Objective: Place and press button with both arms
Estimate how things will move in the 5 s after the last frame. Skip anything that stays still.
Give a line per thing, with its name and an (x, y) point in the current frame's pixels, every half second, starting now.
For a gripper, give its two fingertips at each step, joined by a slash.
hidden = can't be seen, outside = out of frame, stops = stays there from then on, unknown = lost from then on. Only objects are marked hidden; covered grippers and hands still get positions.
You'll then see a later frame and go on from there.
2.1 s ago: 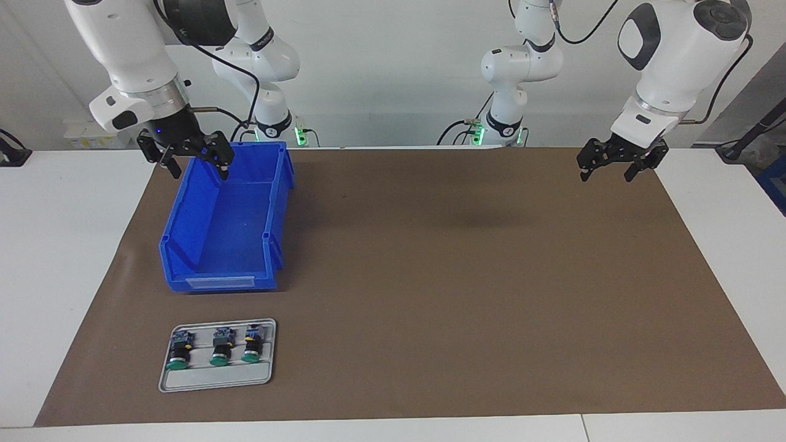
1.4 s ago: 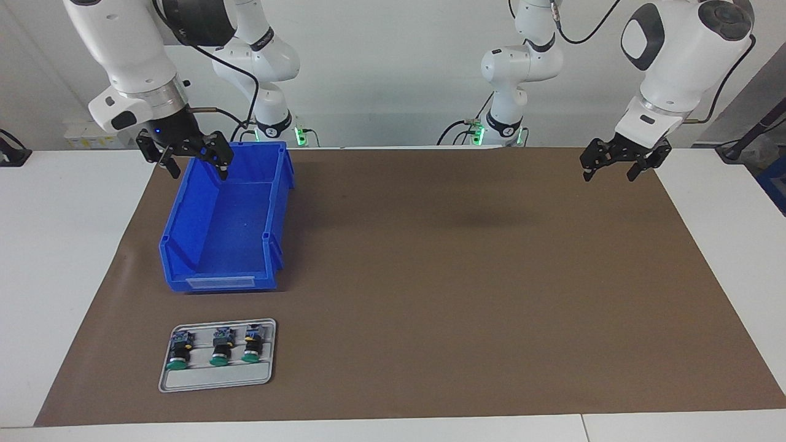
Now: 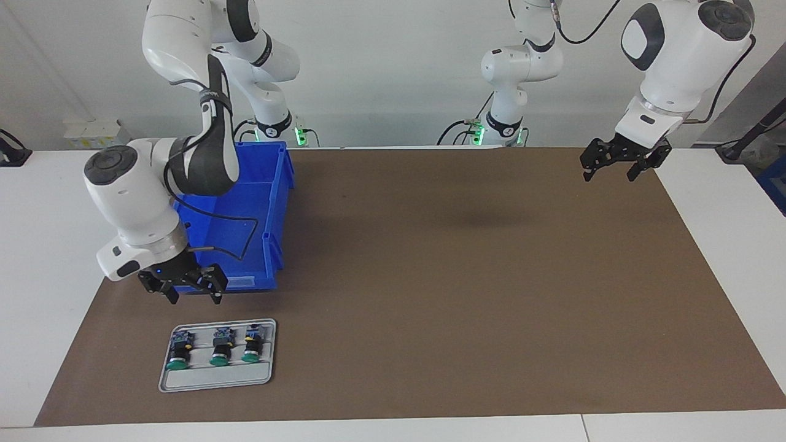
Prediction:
green-capped push button: (221, 347) (221, 347) (221, 347) (218, 348) (206, 346) (257, 314) (329, 276) (390, 244) (421, 240) (431, 242) (432, 244)
robot's left gripper: (589, 178)/(630, 177) (589, 178)/(630, 177) (588, 177)/(629, 177) (588, 178)/(629, 177) (589, 178)/(629, 176) (587, 178)/(627, 176) (581, 178)/(621, 177) (578, 178)/(618, 177) (571, 178)/(612, 178) (570, 172)/(612, 185) (559, 174)/(592, 198)
robot's right gripper: (177, 299)/(217, 299) (191, 340)/(228, 339) (198, 343)/(232, 342) (208, 341)/(233, 340) (201, 338)/(218, 339) (253, 299)/(267, 306) (347, 266)/(353, 279) (402, 236)/(404, 248) (430, 233)/(431, 244) (437, 241)/(438, 252) (436, 236)/(438, 255)

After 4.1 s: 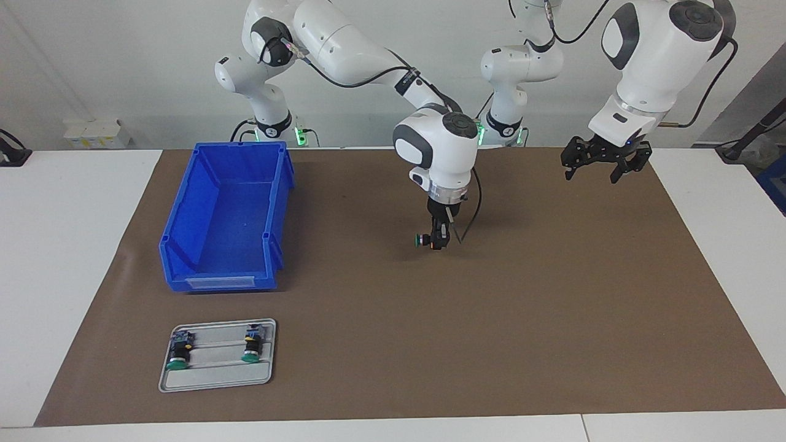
robot's left gripper: (571, 177)/(613, 179) (566, 172)/(606, 189) (558, 174)/(589, 199) (514, 194)/(532, 216) (472, 212)/(485, 234) (441, 219)/(450, 243) (428, 224)/(435, 244) (423, 228)/(430, 248) (422, 232)/(429, 251) (424, 238)/(432, 258) (424, 237)/(432, 258)
robot's right gripper: (434, 236)/(435, 248) (437, 242)/(438, 253) (437, 231)/(440, 254) (416, 218)/(420, 243) (353, 211)/(363, 237) (282, 195)/(300, 218) (223, 188)/(254, 203) (183, 174)/(226, 178) (171, 171)/(218, 171) (177, 173)/(223, 172) (179, 173)/(225, 173)

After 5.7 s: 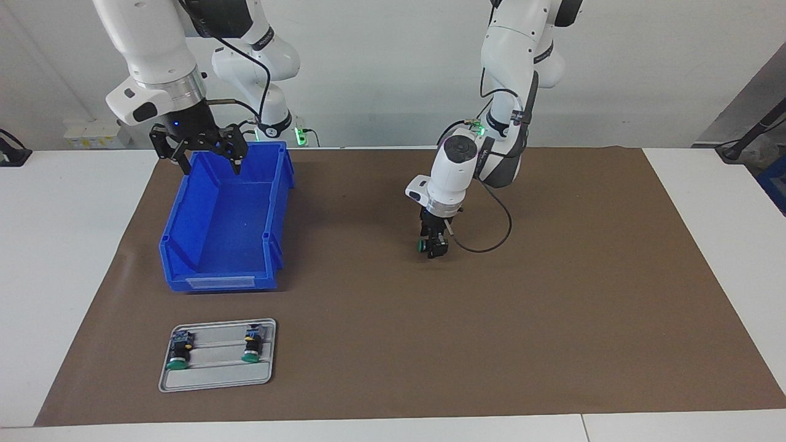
green-capped push button: (434, 247) (433, 246) (432, 244) (432, 244) (434, 244) (453, 250) (500, 244) (544, 225) (570, 224) (574, 229) (550, 233)
robot's left gripper: (423, 236)/(431, 257) (423, 237)/(429, 256) (416, 233)/(423, 253) (417, 235)/(422, 251) (420, 240)/(424, 251) (437, 249)/(442, 260) (482, 243)/(490, 255) (525, 218)/(533, 231) (561, 216)/(570, 230) (559, 221)/(570, 234) (544, 232)/(555, 243)

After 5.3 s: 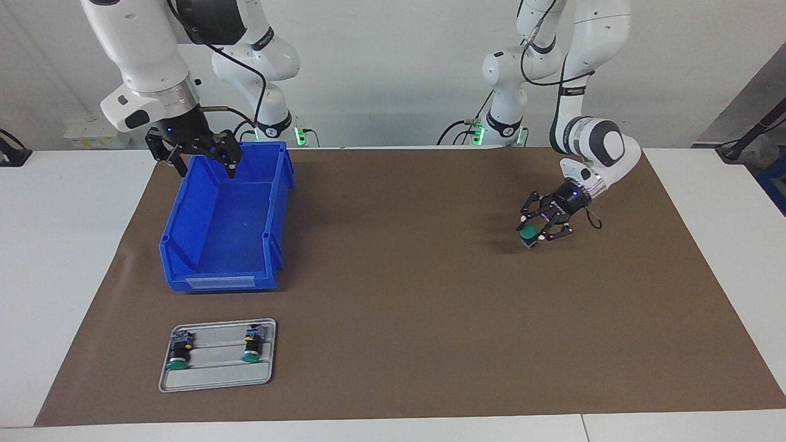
green-capped push button: (529, 236) (502, 238) (490, 238) (480, 237) (473, 236) (468, 234) (468, 233) (469, 233) (474, 234) stops
robot's left gripper: (521, 231)/(532, 243) (497, 233)/(508, 244) (477, 232)/(488, 242) (474, 233)/(485, 243) (463, 232)/(474, 242) (460, 229)/(471, 239) (460, 229)/(470, 239) (460, 228)/(470, 238) (465, 230)/(478, 241) stops

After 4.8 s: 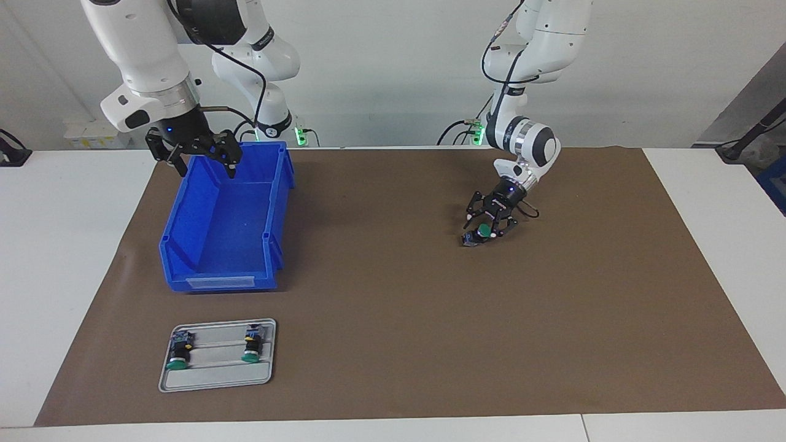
robot's left gripper: (467, 230)/(483, 243) (462, 230)/(479, 243) (461, 231)/(479, 244) (461, 232)/(478, 244) (465, 238)/(484, 250) (469, 235)/(490, 246) (479, 240)/(501, 251) (526, 260)/(546, 270) (562, 273)/(577, 283) (604, 278)/(611, 288) (624, 271)/(623, 283)

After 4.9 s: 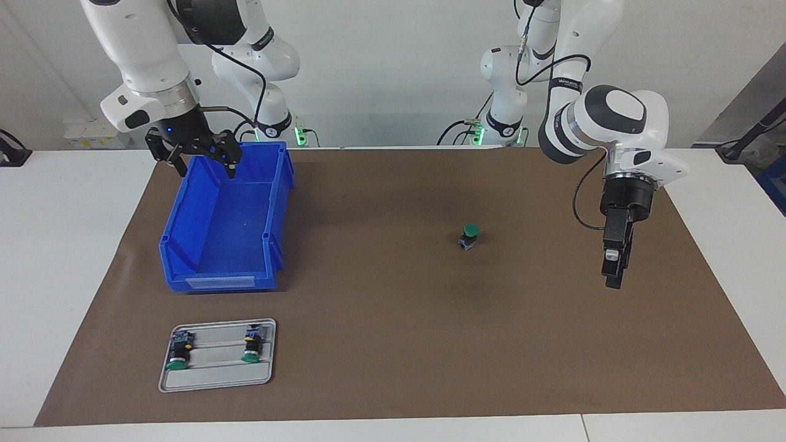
robot's left gripper: (617, 275)/(618, 286) (644, 264)/(636, 277) (648, 225)/(632, 248) (551, 214)/(552, 240) (529, 209)/(540, 236) (476, 201)/(503, 230) (503, 209)/(542, 234) (542, 205)/(583, 220) (559, 181)/(599, 180) (573, 169)/(612, 159) (534, 181)/(540, 180)

